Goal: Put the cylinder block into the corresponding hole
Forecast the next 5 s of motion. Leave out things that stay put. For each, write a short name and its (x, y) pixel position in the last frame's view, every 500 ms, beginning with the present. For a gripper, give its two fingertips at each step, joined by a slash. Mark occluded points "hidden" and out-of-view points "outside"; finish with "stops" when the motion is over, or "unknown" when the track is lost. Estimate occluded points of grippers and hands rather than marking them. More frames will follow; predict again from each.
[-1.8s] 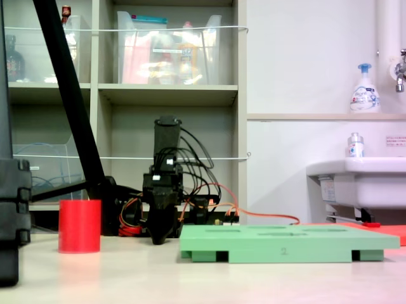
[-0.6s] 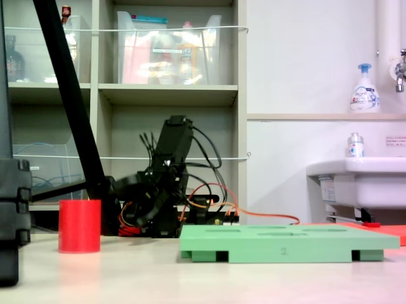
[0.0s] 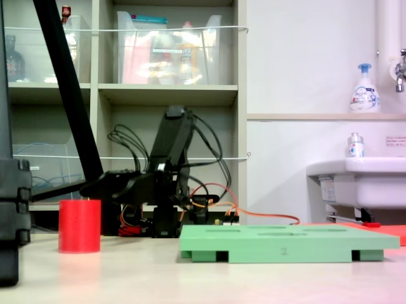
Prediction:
black robot gripper: (114, 198)/(81, 192) (97, 219)/(72, 217) (88, 227)/(60, 223) (86, 226)/(57, 223) (90, 227)/(68, 224) (100, 226)/(87, 224) (115, 217)/(101, 215) (114, 219)/(89, 217) (99, 228)/(57, 226) (96, 230)/(47, 229) (96, 232)/(47, 231)

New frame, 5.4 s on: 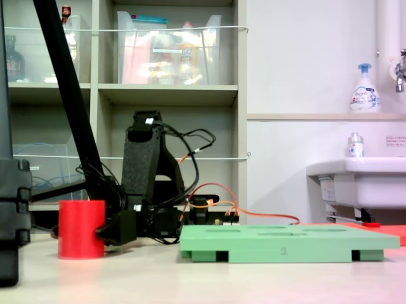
red cylinder block: (81, 229) (119, 167) (207, 179) (254, 192) (263, 201) (270, 211) (265, 222) stops
black robot gripper: (96, 232)/(53, 231) (137, 170)/(101, 168) (228, 181)/(190, 181) (276, 194)/(239, 195) (283, 206)/(248, 206) (286, 215)/(252, 216) (265, 212)/(218, 218) (231, 155)/(228, 155) (149, 144)/(148, 141) (161, 226)/(160, 223) (157, 244)/(156, 241)

